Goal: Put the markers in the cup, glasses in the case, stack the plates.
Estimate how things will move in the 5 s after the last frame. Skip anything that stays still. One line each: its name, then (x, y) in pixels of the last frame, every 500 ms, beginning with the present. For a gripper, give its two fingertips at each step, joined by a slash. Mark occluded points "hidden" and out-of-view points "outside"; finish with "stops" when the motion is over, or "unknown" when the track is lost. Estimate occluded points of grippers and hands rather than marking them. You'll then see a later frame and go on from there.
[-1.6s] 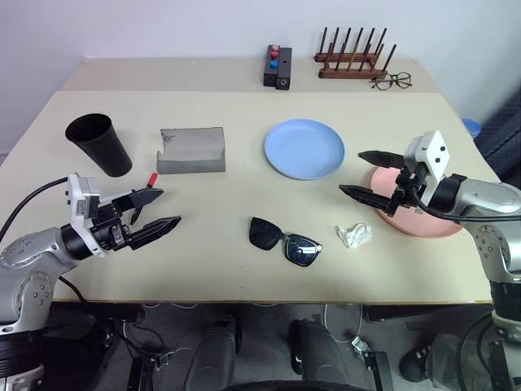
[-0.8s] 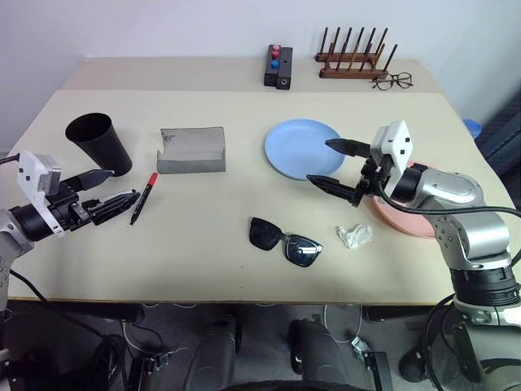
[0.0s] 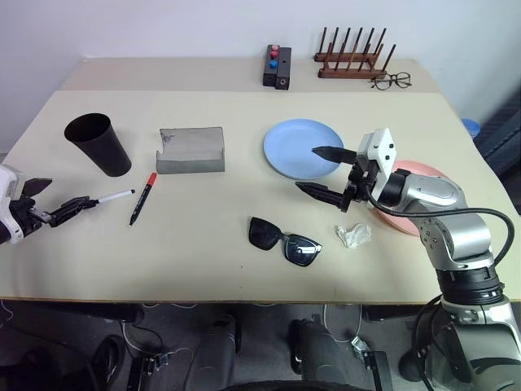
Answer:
white marker with black cap: (107, 199) (104, 201) (101, 204) (100, 208) (100, 209) (100, 209) (100, 201) (101, 184) (102, 166) (92, 124) (78, 112)
left gripper: (53, 180)/(94, 200) (69, 193)/(102, 209) (85, 205)/(111, 219) (86, 208)/(112, 222) (81, 196)/(110, 208) (87, 194)/(116, 205) (92, 188)/(118, 197) (96, 172)/(113, 179) (100, 156)/(108, 161) (92, 115)/(96, 118) (75, 104)/(79, 105)
right gripper: (312, 150)/(295, 183) (317, 149)/(298, 182) (321, 148)/(302, 181) (323, 148)/(303, 181) (320, 149)/(302, 184) (313, 150)/(299, 189) (311, 150)/(298, 190) (313, 148)/(299, 188) (315, 146)/(300, 185) stops

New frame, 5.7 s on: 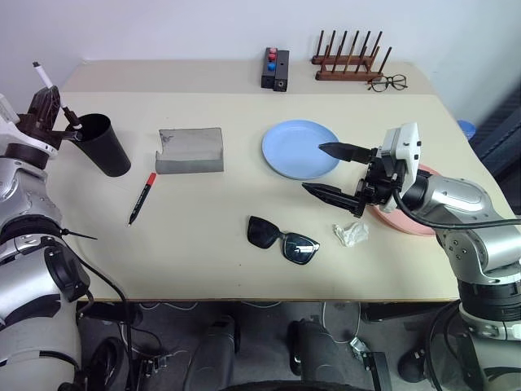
left gripper: (50, 89)/(56, 86) (65, 90)/(81, 92) (83, 91)/(112, 97) (102, 105)/(135, 112) (115, 133)/(146, 141) (128, 160)/(157, 169) (134, 173)/(161, 184) (137, 178)/(155, 187) (139, 180)/(146, 185) (138, 175)/(153, 182) (137, 169)/(159, 178)

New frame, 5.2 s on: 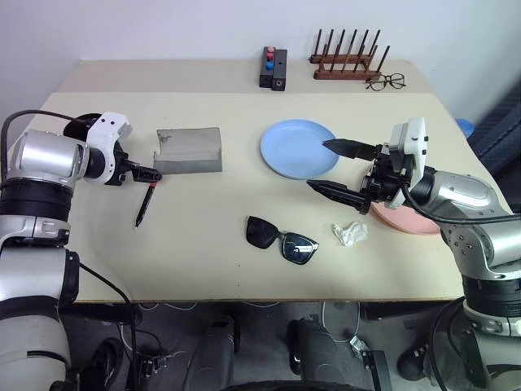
black marker with red cap: (147, 200) (147, 200) (147, 200) (149, 200) (149, 200) (151, 208) (132, 119) (44, 65) (44, 89) (80, 127) (96, 140)
left gripper: (137, 166)/(162, 177) (136, 176)/(160, 186) (137, 184)/(160, 195) (142, 178)/(168, 189) (150, 190)/(156, 194) (154, 195)/(160, 199) (131, 110)/(136, 114) (28, 46)/(35, 45) (14, 61)/(31, 59) (32, 87)/(65, 84) (79, 105)/(114, 108)

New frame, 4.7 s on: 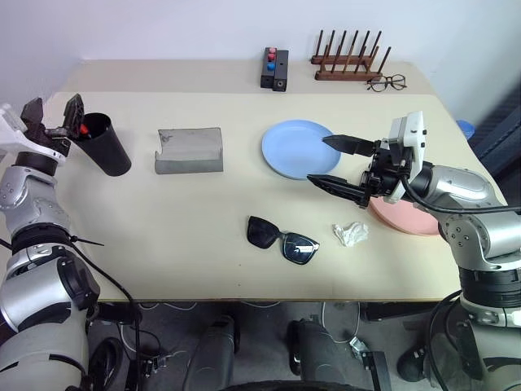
gray glasses case: (190, 151) (190, 151) (190, 151) (190, 151) (189, 154) (191, 160) (185, 195) (179, 230) (188, 239) (194, 242) (194, 242)
left gripper: (40, 98)/(79, 95) (116, 112)/(145, 121) (188, 129)/(207, 151) (185, 148)/(204, 169) (187, 163)/(201, 179) (199, 171)/(204, 176) (188, 209)/(193, 215) (177, 247)/(181, 254) (201, 234)/(202, 254) (245, 199)/(239, 234) (282, 212)/(272, 244)
right gripper: (322, 139)/(307, 176) (326, 145)/(311, 182) (334, 153)/(318, 188) (347, 159)/(328, 189) (346, 154)/(326, 185) (345, 150)/(324, 182) (342, 154)/(324, 188) (339, 159)/(323, 194) (340, 156)/(322, 192) (354, 168)/(339, 204) (377, 185)/(363, 222)

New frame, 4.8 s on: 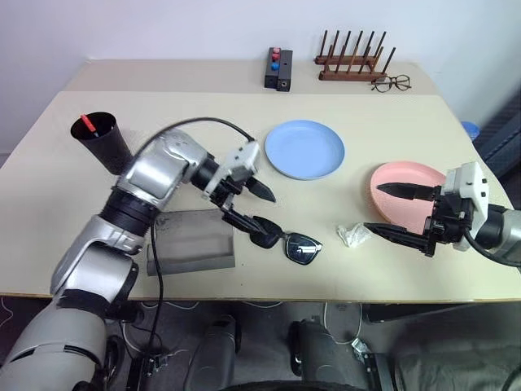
black sunglasses: (284, 240) (288, 240) (291, 243) (284, 225) (241, 204) (223, 221) (204, 238) (193, 251) (194, 256) stops
left gripper: (275, 201)/(268, 234) (293, 228)/(278, 259) (294, 237)/(292, 247) (287, 217)/(287, 227) (245, 195)/(246, 205) (227, 213)/(229, 222) (209, 230)/(211, 239) (198, 244)/(200, 253) (200, 253)/(200, 263) (204, 250)/(198, 272) (202, 216)/(197, 244)
right gripper: (376, 187)/(363, 224) (379, 183)/(362, 218) (380, 178)/(361, 214) (375, 174)/(356, 210) (367, 172)/(348, 207) (354, 172)/(338, 210) (341, 173)/(328, 213) stops

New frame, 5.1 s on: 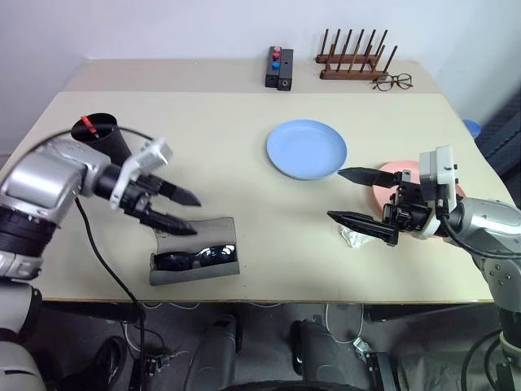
gray glasses case: (195, 251) (195, 251) (195, 251) (194, 257) (194, 262) (194, 267) stops
pink plate: (417, 198) (417, 198) (417, 198) (417, 198) (417, 198) (417, 198) (417, 198) (416, 197) (404, 171) (383, 133) (375, 126)
left gripper: (201, 205)/(197, 233) (192, 178)/(200, 204) (193, 204)/(196, 209) (189, 226)/(192, 232) (185, 213)/(187, 224) (181, 193)/(181, 210) (187, 158)/(185, 180) (207, 165)/(203, 194) (205, 162)/(206, 189) (200, 155)/(207, 179) (196, 154)/(205, 178)
right gripper: (337, 172)/(326, 213) (333, 166)/(323, 209) (335, 166)/(323, 207) (339, 165)/(326, 205) (339, 162)/(326, 202) (339, 160)/(325, 198) (357, 170)/(338, 200) (386, 197)/(369, 212) (381, 185)/(374, 190) (361, 148)/(353, 153) (353, 143)/(345, 149)

